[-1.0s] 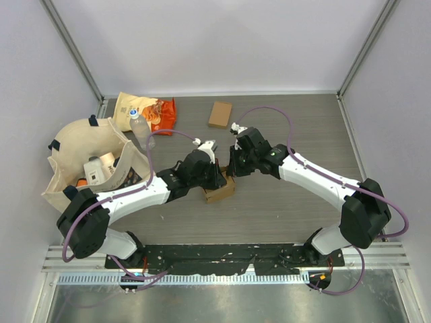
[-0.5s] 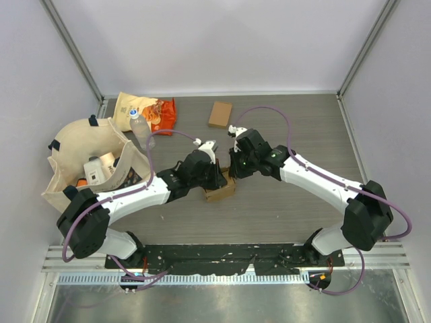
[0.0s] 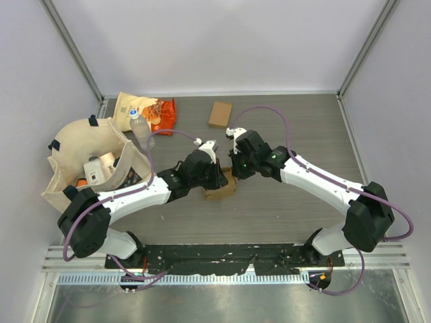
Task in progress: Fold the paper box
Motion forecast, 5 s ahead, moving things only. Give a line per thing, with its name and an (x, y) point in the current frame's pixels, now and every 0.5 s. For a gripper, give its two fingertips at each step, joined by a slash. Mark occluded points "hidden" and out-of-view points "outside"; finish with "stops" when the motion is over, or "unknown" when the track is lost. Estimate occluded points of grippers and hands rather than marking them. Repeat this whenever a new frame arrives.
brown folding paper box: (220, 184) (220, 183) (220, 182) (221, 184) (222, 185) (223, 184) (223, 184) (223, 184) (222, 186) (224, 192) (228, 200)
robot's left gripper: (226, 181)/(227, 181) (227, 181)/(227, 181) (227, 181)/(227, 181) (228, 181)/(228, 181) (214, 177)/(223, 177) (195, 179)/(209, 168) (200, 182)/(212, 167) (203, 186)/(211, 175) (203, 186)/(207, 182) (209, 187)/(212, 186) (206, 216)/(211, 215)
robot's right gripper: (235, 173)/(235, 173) (236, 173)/(237, 172) (238, 172)/(238, 172) (237, 175)/(237, 175) (238, 174)/(239, 174) (227, 176)/(240, 172) (237, 148)/(252, 156) (233, 166)/(242, 174) (235, 181)/(238, 183) (237, 189)/(240, 190) (238, 224)/(243, 223)

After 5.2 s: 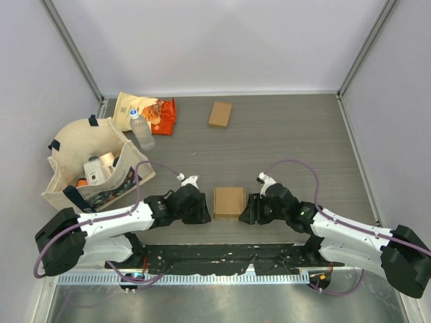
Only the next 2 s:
brown folding paper box: (230, 203) (233, 195) (235, 192) (240, 168) (249, 128)
robot's left gripper: (202, 219)/(210, 218) (204, 210)/(224, 212) (215, 201)/(227, 198) (232, 162)/(242, 157) (239, 120)/(248, 114)
robot's right gripper: (240, 219)/(249, 217) (242, 204)/(255, 205) (243, 191)/(250, 194) (252, 152)/(257, 157) (256, 120)/(261, 125)

